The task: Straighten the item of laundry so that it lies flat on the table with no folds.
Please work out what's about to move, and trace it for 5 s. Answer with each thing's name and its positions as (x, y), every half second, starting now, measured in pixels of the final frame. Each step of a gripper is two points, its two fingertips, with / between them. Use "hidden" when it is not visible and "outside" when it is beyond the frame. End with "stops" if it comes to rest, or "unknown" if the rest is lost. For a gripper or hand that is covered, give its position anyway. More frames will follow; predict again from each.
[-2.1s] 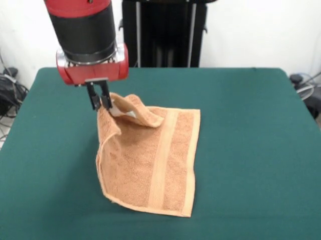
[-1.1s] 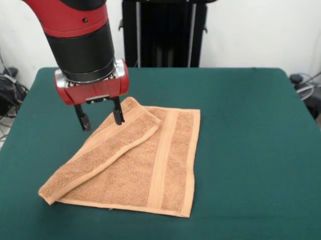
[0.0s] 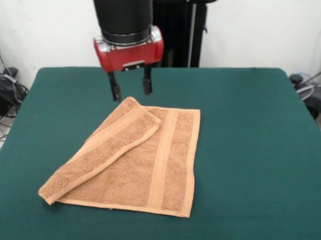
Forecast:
gripper: (145, 94)/(124, 99) (171, 103)/(151, 110) (181, 110)/(162, 117) (182, 116)/(164, 123) (186, 117)/(169, 124) (182, 111)/(164, 118) (165, 107)/(146, 113) (155, 106)/(135, 112) (151, 106)/(132, 111) (149, 107)/(130, 112) (156, 110)/(138, 115)

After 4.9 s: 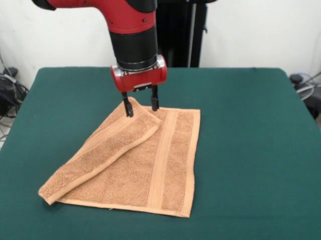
gripper: (155, 110)/(137, 115) (158, 105)/(141, 110) (161, 103)/(145, 107) (164, 106)/(149, 111) (172, 109)/(157, 115) (169, 107)/(154, 112) (160, 100)/(143, 104) (158, 98)/(141, 102) (164, 102)/(148, 107) (169, 109)/(153, 113) (168, 117)/(152, 121)

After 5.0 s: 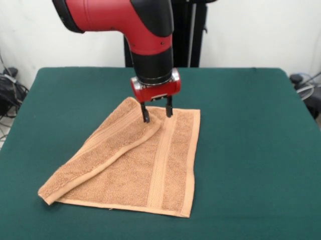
gripper: (168, 116)/(152, 121) (170, 120)/(153, 124) (172, 119)/(155, 124) (171, 119)/(155, 124) (164, 118)/(148, 122) (162, 118)/(146, 122) (163, 119)/(147, 123) (163, 120)/(147, 124) (156, 122)/(156, 122) (157, 116)/(157, 116) (150, 105)/(150, 105)

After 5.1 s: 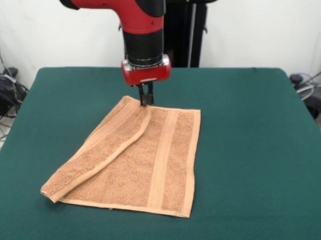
gripper: (149, 105)/(149, 105) (141, 103)/(141, 103) (121, 93)/(121, 93) (118, 90)/(118, 90) (132, 90)/(114, 92) (142, 94)/(124, 97) (154, 100)/(137, 103) (162, 104)/(147, 108) (166, 105)/(151, 109) (161, 104)/(146, 108) (155, 103)/(139, 106)

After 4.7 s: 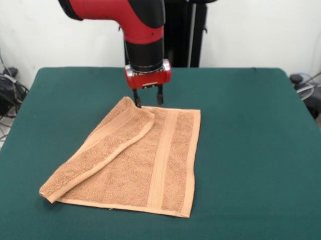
gripper: (158, 104)/(142, 107) (153, 102)/(137, 105) (150, 100)/(133, 103) (148, 99)/(131, 102) (147, 100)/(130, 102) (143, 99)/(125, 102) (141, 99)/(124, 101) (142, 99)/(125, 102) (148, 106)/(132, 109) (149, 113)/(133, 116) (141, 116)/(133, 118)

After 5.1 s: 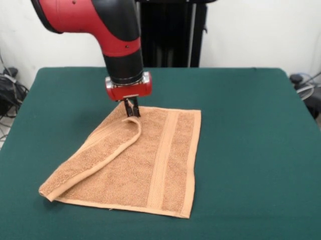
gripper: (139, 117)/(134, 118) (135, 118)/(135, 118) (134, 114)/(134, 114) (131, 110)/(131, 110) (131, 107)/(131, 107) (137, 105)/(120, 108) (137, 106)/(120, 108) (143, 106)/(126, 109) (156, 106)/(139, 109) (163, 110)/(147, 113) (164, 113)/(156, 115)

